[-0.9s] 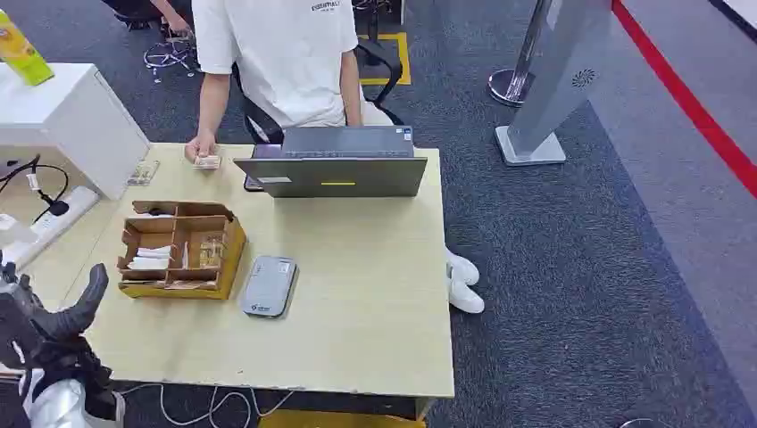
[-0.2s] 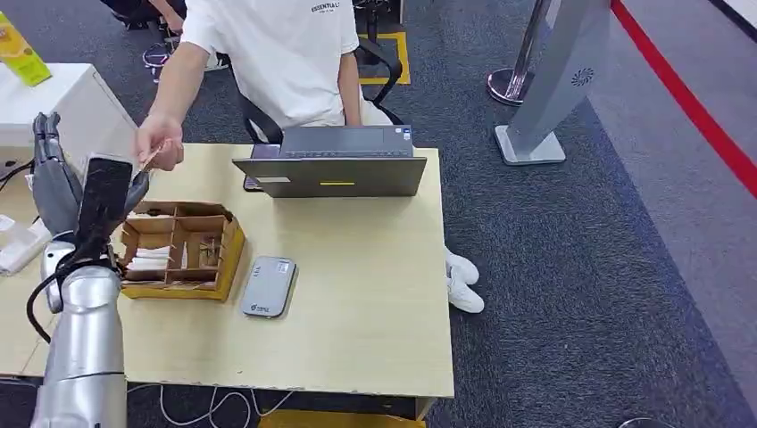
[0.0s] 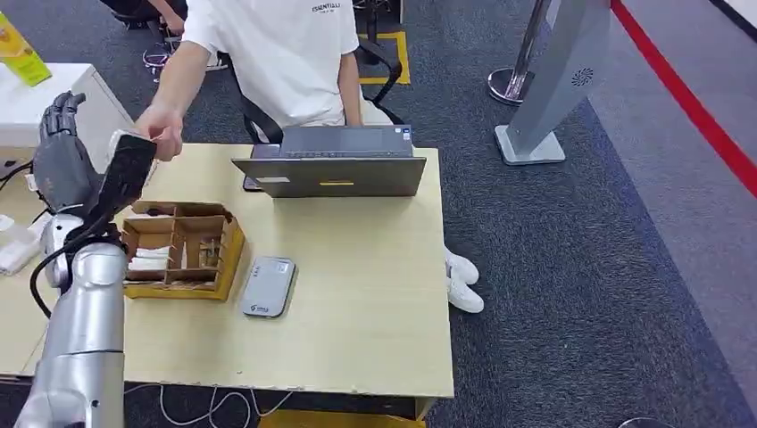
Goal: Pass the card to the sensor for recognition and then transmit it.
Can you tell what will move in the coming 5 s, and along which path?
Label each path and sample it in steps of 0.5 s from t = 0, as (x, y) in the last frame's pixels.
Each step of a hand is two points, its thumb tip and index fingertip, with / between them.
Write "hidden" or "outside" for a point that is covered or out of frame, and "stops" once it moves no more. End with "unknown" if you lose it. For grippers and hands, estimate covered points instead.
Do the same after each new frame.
small printed card: hidden (110, 72) (144, 43) (198, 174) (231, 261) (234, 273) hidden hidden hidden (125, 82) (145, 110)
left robot hand: (124, 156)/(80, 97) (110, 77)/(104, 65) (142, 50)/(135, 32) (194, 184)/(189, 171) (230, 270)/(226, 257) (242, 277)/(238, 258) (255, 284)/(252, 262) (269, 296)/(267, 277) (226, 219)/(220, 201) (127, 95)/(119, 78) (140, 89)/(111, 30)
human hand: (135, 137)/(144, 151) (115, 73)/(119, 85) (238, 145)/(231, 166) (238, 147)/(231, 167) (238, 147)/(232, 166) (238, 146)/(233, 166) (237, 148)/(232, 168) (237, 148)/(231, 169) (206, 141)/(211, 160) (136, 103)/(148, 134) (148, 113)/(153, 135)

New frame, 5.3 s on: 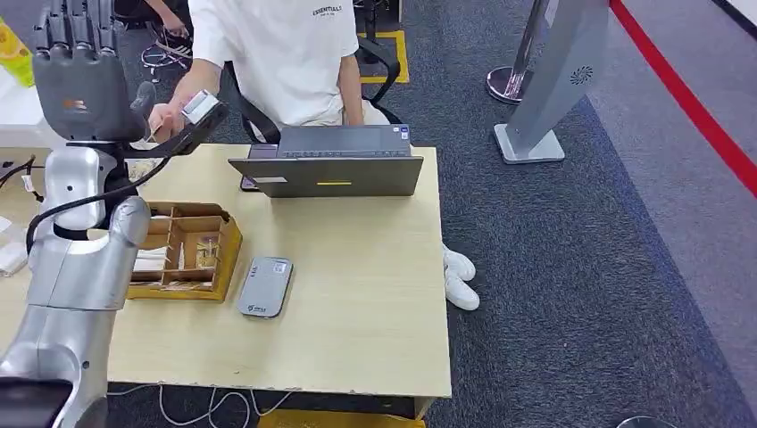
small printed card: (157, 128) hidden hidden (179, 166) (179, 165) (179, 165) (179, 164) (169, 163) hidden hidden (138, 174)
small printed card: (190, 285) hidden hidden (190, 285) (188, 286) (184, 288) (179, 293) hidden hidden (94, 92) (127, 111)
left robot hand: (148, 85)/(105, 1) (224, 201)/(200, 130) (209, 249)/(202, 180) (194, 297)/(205, 230) (184, 311)/(196, 258) (176, 303)/(179, 272) (172, 299)/(169, 280) (174, 283)/(171, 265) (122, 182)/(118, 165) (88, 109)/(81, 90) (106, 128)/(89, 83)
human hand: (155, 119)/(156, 136) (186, 156)/(173, 166) (186, 159)/(171, 169) (186, 161)/(169, 172) (186, 162)/(168, 173) (186, 161)/(167, 173) (186, 161)/(167, 173) (171, 152)/(155, 168) (132, 112)/(135, 145) (105, 88)/(114, 121) (118, 106)/(114, 119)

